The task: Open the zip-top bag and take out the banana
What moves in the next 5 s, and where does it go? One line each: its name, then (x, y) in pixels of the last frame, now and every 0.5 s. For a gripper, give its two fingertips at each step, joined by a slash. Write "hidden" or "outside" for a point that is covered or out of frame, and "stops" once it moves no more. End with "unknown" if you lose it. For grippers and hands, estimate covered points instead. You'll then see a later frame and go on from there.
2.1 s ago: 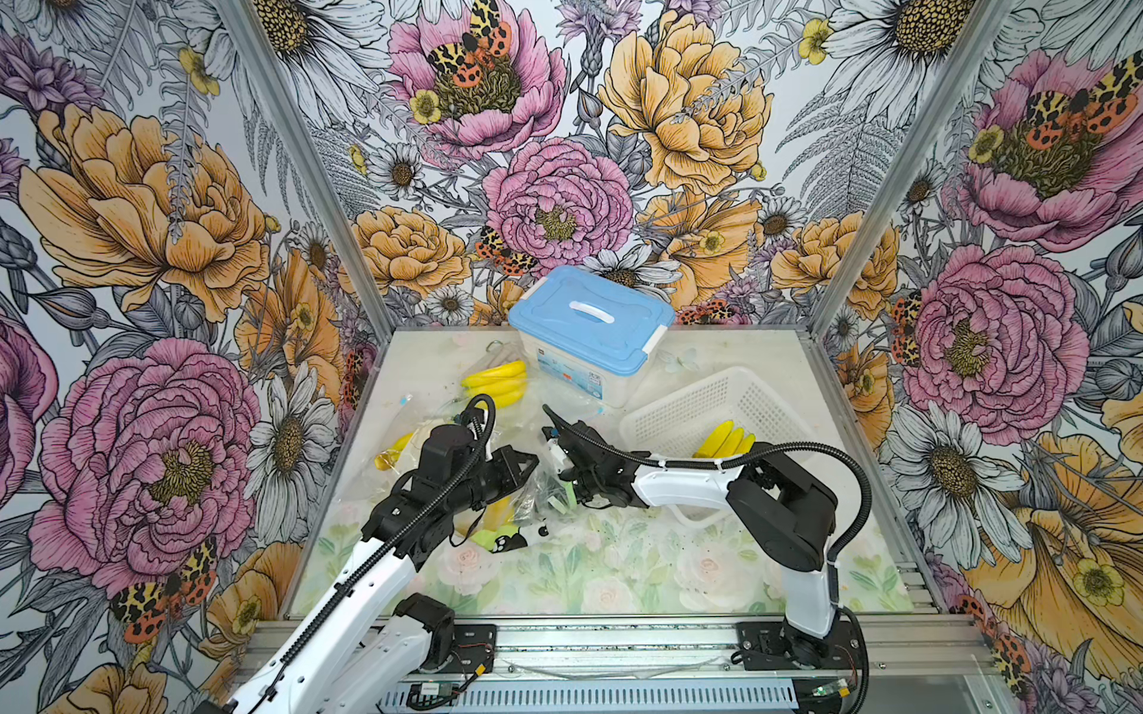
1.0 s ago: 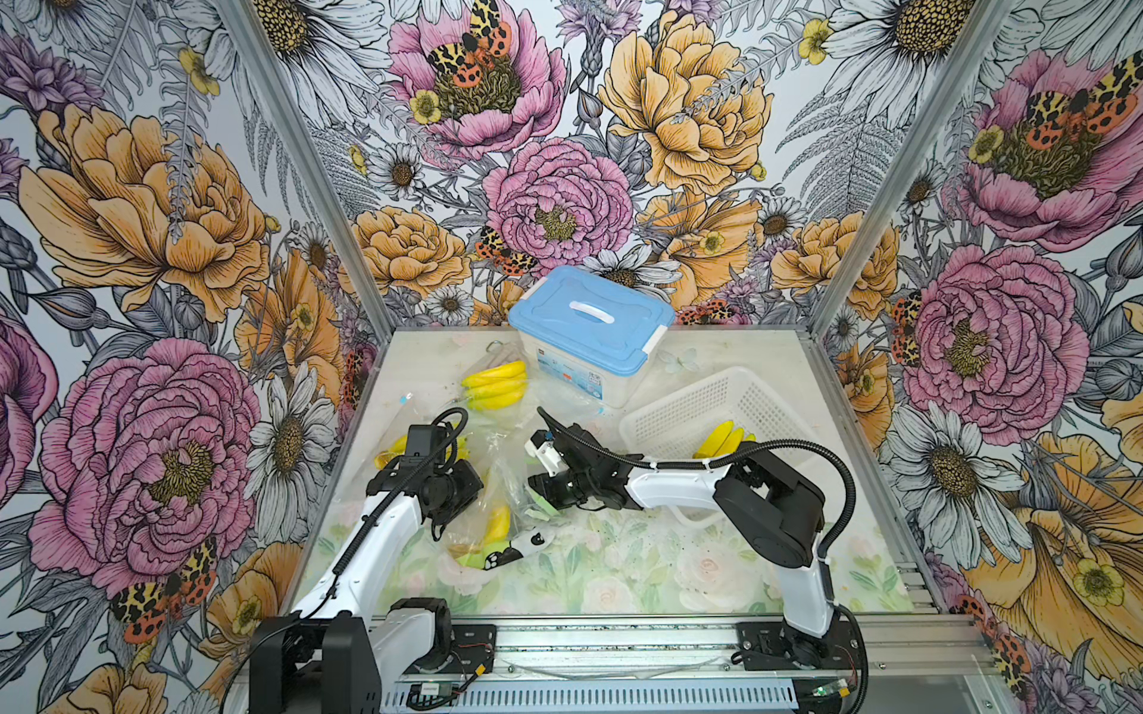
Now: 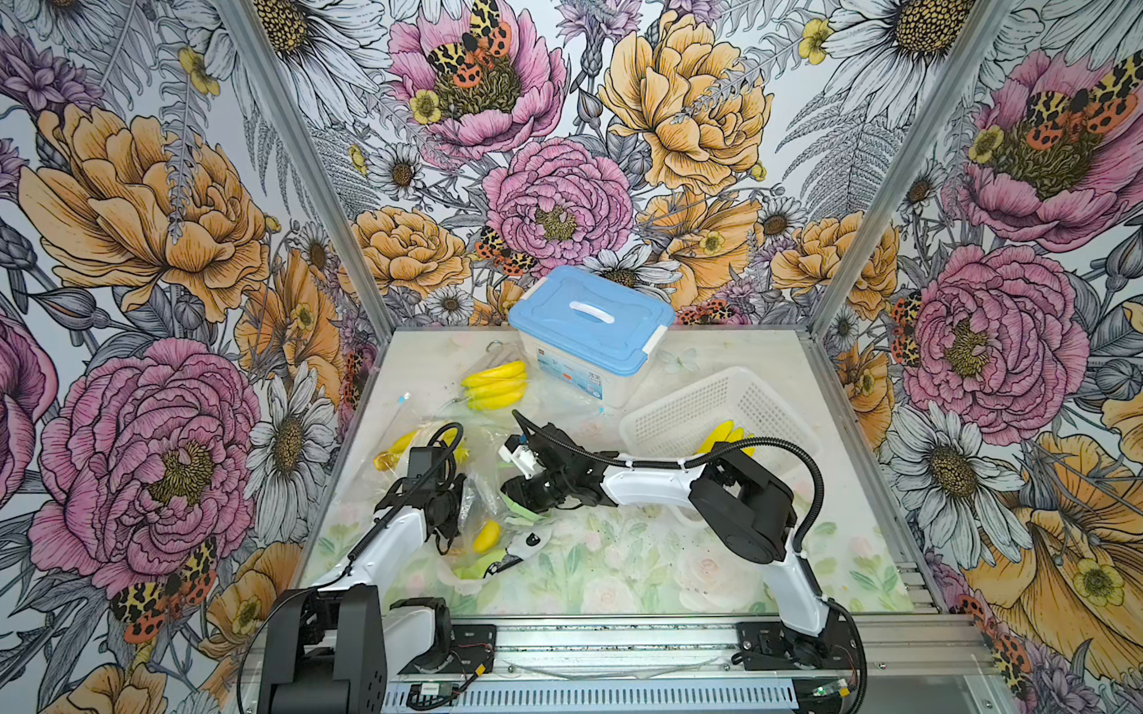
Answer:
panda-print zip-top bag: (489, 505) (489, 505) (488, 505) (488, 505) (492, 501) (493, 500) (490, 503) (487, 506) (488, 504) (503, 497) (523, 481)
single yellow banana: (484, 532) (483, 531) (483, 531) (482, 530) (491, 527) (492, 528) (485, 531) (480, 533) (485, 530) (506, 526) (534, 507)
robot's left gripper: (482, 503)/(483, 503) (475, 502)/(475, 502) (474, 499)/(474, 498) (475, 501)/(475, 501) (477, 493)/(477, 492) (477, 486)/(477, 486) (477, 494)/(478, 494) (476, 495)/(477, 495) (476, 495)/(477, 494) (468, 475)/(485, 452) (479, 445)/(496, 419)
robot's right gripper: (488, 512)/(503, 510) (483, 513)/(498, 510) (486, 509)/(496, 507) (482, 508)/(494, 505) (505, 499)/(513, 498) (531, 494)/(542, 492) (484, 514)/(500, 510) (477, 518)/(497, 514) (487, 511)/(493, 510) (511, 500)/(520, 499) (539, 484)/(546, 483)

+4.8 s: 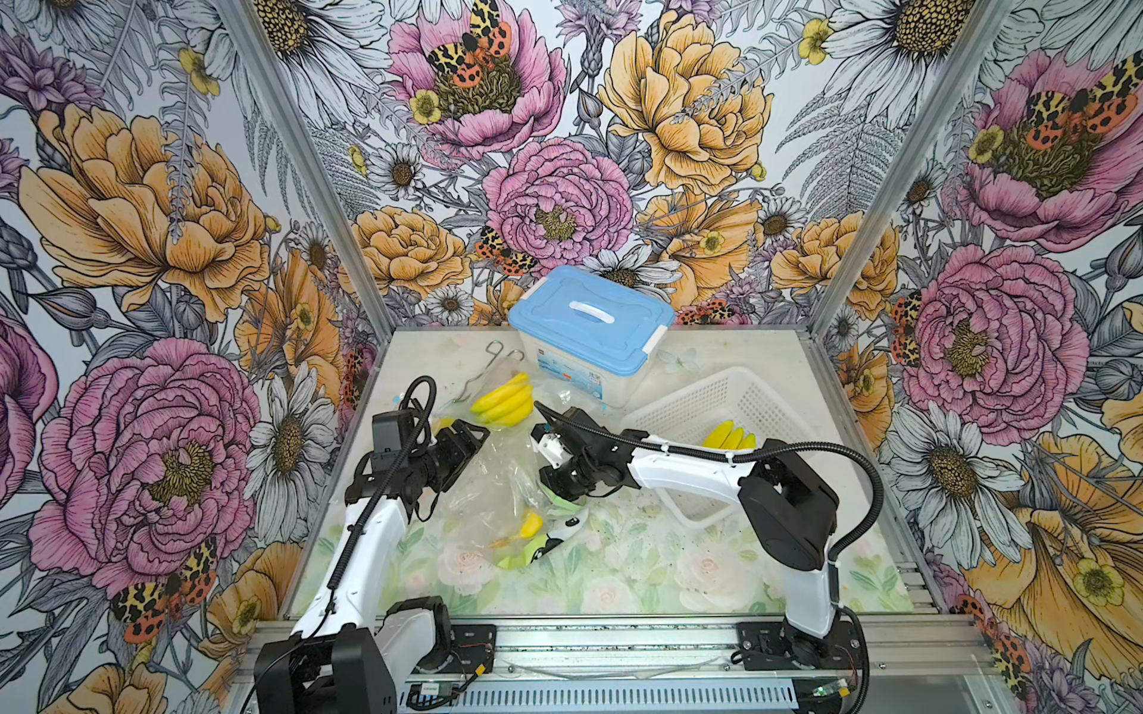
panda-print zip-top bag: (516, 493) (528, 470) (527, 464) (530, 464) (537, 468) (543, 466) (550, 459) (539, 463) (528, 467) (526, 474) (524, 478)
single yellow banana: (525, 525) (540, 490) (533, 484) (548, 482) (595, 456) (626, 442) (643, 437) (655, 432) (668, 426) (685, 429) (688, 448)
robot's left gripper: (467, 460)/(488, 432) (495, 448)/(509, 425) (511, 437)/(512, 435) (501, 438)/(502, 438) (478, 439)/(478, 439) (469, 452)/(469, 452) (469, 446)/(470, 446) (435, 400)/(435, 400) (423, 398)/(423, 397) (437, 433)/(437, 433) (440, 434)/(440, 434)
robot's right gripper: (529, 500)/(537, 498) (541, 470)/(547, 469) (536, 463)/(541, 462) (558, 462)/(564, 462) (605, 452)/(611, 453) (645, 437)/(651, 439) (646, 441)/(652, 443) (642, 460)/(647, 463) (646, 456)/(651, 459) (696, 423)/(705, 432) (680, 410)/(696, 420)

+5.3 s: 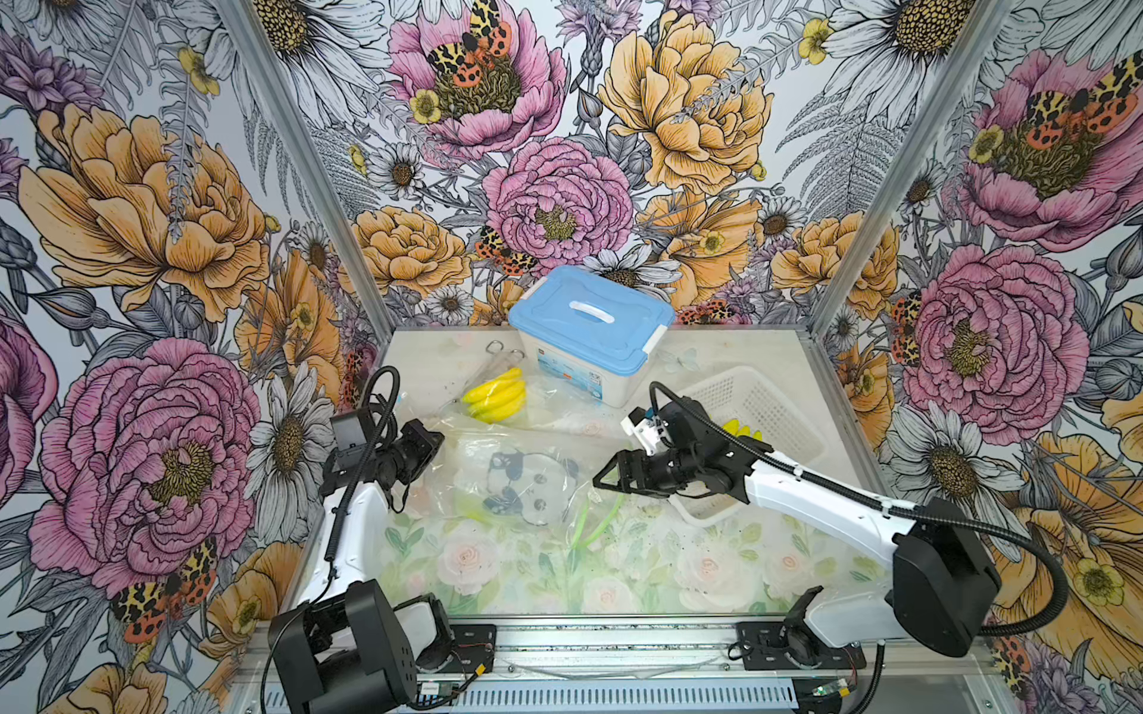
panda-print zip-top bag: (520, 480) (514, 476) (509, 472) (515, 441) (682, 370) (727, 356) (748, 344) (759, 339) stops
robot's left gripper: (443, 437)/(443, 436) (445, 443)/(445, 442) (434, 450)/(434, 450) (398, 450)/(417, 412) (401, 440)/(417, 402) (423, 450)/(440, 413) (436, 452)/(456, 417) (478, 430)/(509, 404) (542, 390)/(582, 391) (575, 390)/(601, 430) (569, 406)/(575, 417)
robot's right gripper: (595, 481)/(622, 486) (561, 519)/(588, 518) (580, 514)/(581, 513) (579, 421)/(579, 421) (742, 312)/(742, 313) (774, 317)/(775, 317) (780, 291)/(814, 311) (674, 373)/(704, 381) (648, 394)/(677, 404) (648, 396)/(676, 408) (652, 400)/(680, 414)

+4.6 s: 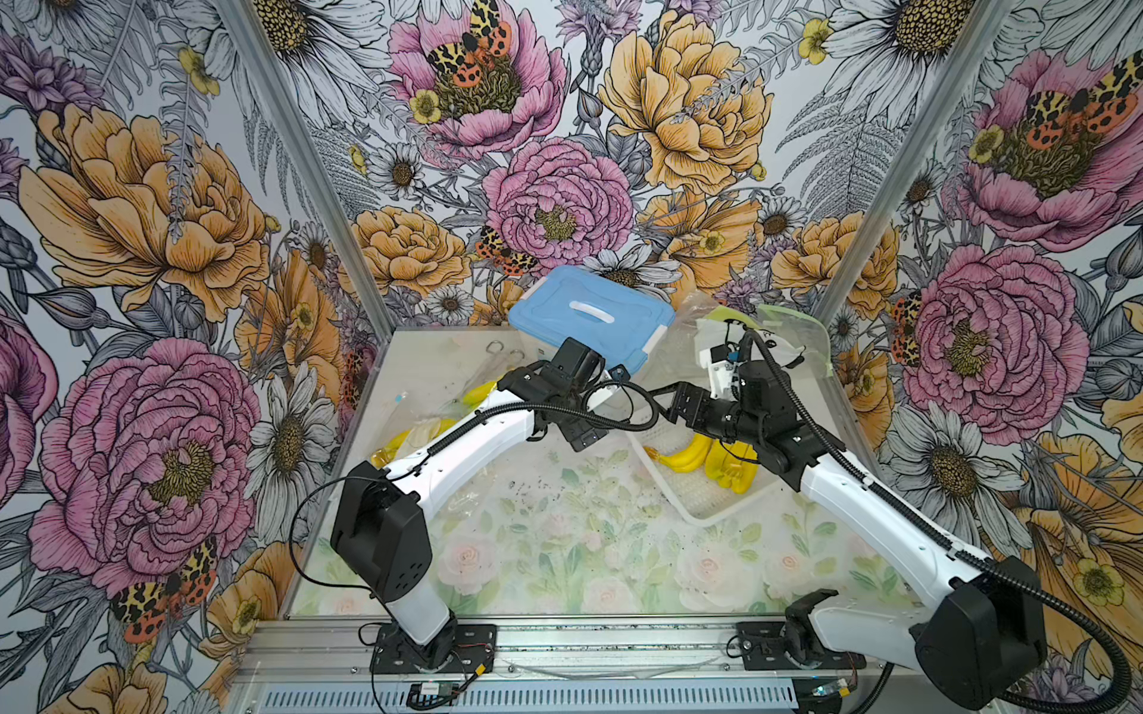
clear zip-top bag with blue slider: (509, 394) (514, 398) (536, 417) (555, 443) (561, 444) (561, 444) (561, 439) (592, 440) (583, 472) (573, 502) (592, 487)
bunch of yellow bananas: (495, 394) (499, 397) (519, 411) (531, 432) (536, 432) (534, 432) (536, 434) (588, 464) (573, 493) (568, 538) (595, 515)
robot's left gripper: (571, 391)/(596, 431) (571, 411)/(571, 412) (599, 451)/(600, 452) (580, 479)/(612, 498) (518, 445)/(553, 448) (506, 446)/(541, 445) (497, 443)/(533, 441) (481, 428)/(520, 424) (478, 415)/(518, 422) (500, 430)/(532, 455) (515, 439)/(540, 473)
robot's right gripper: (648, 396)/(676, 408) (652, 400)/(680, 414) (639, 416)/(666, 437) (625, 457)/(654, 480) (604, 458)/(632, 476) (613, 449)/(614, 449) (601, 418)/(601, 418) (588, 383)/(588, 383) (575, 449)/(575, 447) (613, 455)/(613, 453) (612, 431)/(612, 430)

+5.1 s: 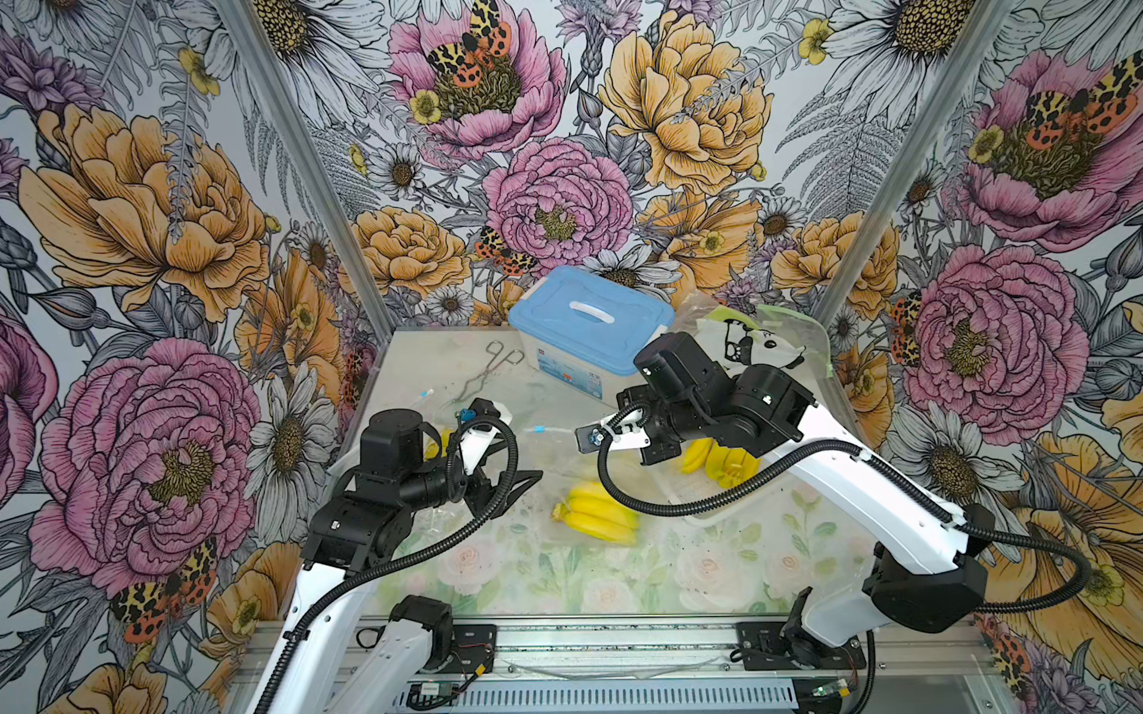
robot's left gripper: (515, 439)/(540, 474) (519, 444)/(541, 477) (535, 436)/(551, 471) (540, 454)/(552, 483) (537, 468)/(543, 481) stops
robot's right gripper: (612, 429)/(611, 428) (615, 451)/(614, 450) (614, 451)/(614, 450) (614, 450)/(614, 449) (614, 449)/(614, 448) (609, 476)/(601, 432) (563, 482)/(555, 456) (549, 478)/(541, 453) (540, 469)/(536, 455) stops

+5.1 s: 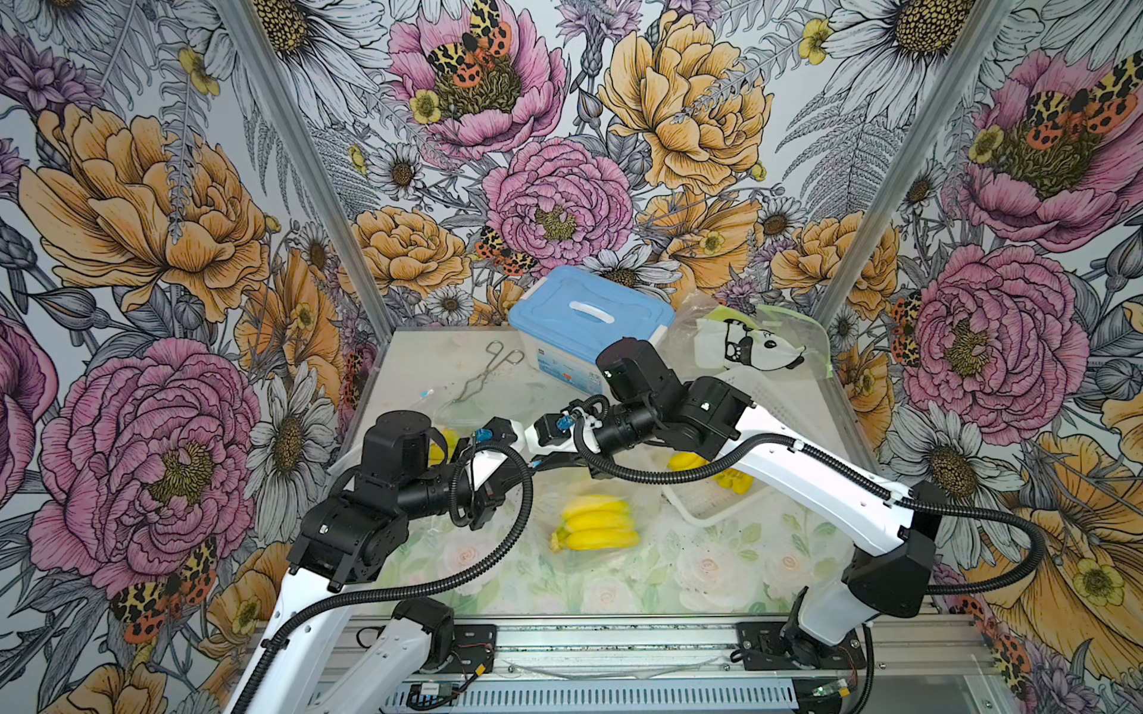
clear zip-top bag with blue slider: (591, 502) (588, 497) (579, 494) (575, 492) (573, 491) (573, 490) (573, 487) (579, 491) (579, 491) (577, 485) (576, 479)
bunch of yellow bananas: (595, 523) (592, 519) (584, 518) (577, 518) stops
robot's left gripper: (532, 469)/(533, 470) (526, 455)/(527, 456) (508, 441)/(508, 442) (499, 438)/(500, 438) (495, 436)/(495, 436) (494, 435)/(495, 436) (496, 436)/(497, 437) (510, 444)/(510, 445) stops
robot's right gripper: (537, 465)/(537, 461) (574, 457)/(573, 453) (629, 448)/(629, 444) (649, 449)/(650, 444) (656, 453)/(657, 449) (661, 453)/(662, 449) (662, 468)/(667, 439) (623, 441)/(626, 407) (589, 436)/(589, 415) (587, 445)/(587, 427) (581, 442)/(581, 441)

